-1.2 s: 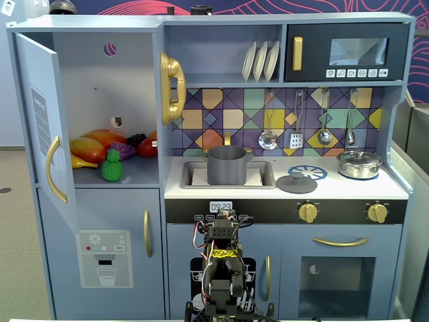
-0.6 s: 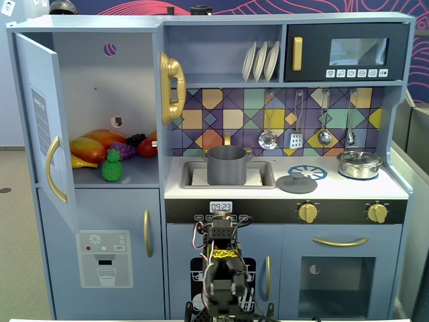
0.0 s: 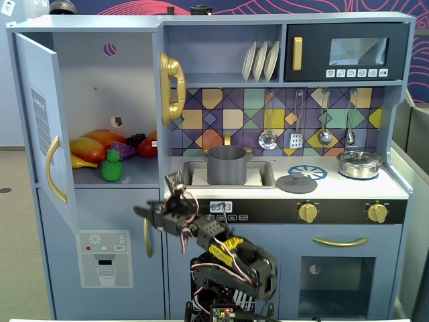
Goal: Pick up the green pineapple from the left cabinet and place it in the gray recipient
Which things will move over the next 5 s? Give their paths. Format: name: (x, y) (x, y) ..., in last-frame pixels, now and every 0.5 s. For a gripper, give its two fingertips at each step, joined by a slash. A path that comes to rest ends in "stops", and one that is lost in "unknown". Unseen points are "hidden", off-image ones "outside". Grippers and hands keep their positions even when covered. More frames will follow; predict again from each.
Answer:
green toy pineapple: (112, 167) (112, 167) (112, 167) (112, 167) (110, 165) (111, 158) (148, 142) (200, 122) (223, 119) hidden hidden
black robot gripper: (133, 209)/(138, 207) (118, 186)/(126, 184) (107, 175)/(129, 171) (97, 172)/(123, 168) (92, 170)/(118, 164) (96, 163)/(119, 156) (134, 146)/(156, 138) (190, 128)/(209, 123) (213, 127)/(234, 126) (211, 129)/(237, 131) (212, 148)/(234, 151)

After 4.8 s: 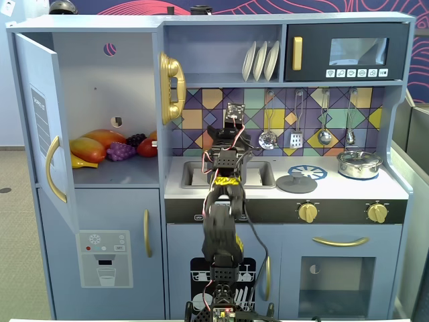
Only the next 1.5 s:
black robot gripper: (208, 127)/(237, 130) (219, 180)/(229, 181) (221, 217)/(225, 217) (221, 220)/(225, 220)

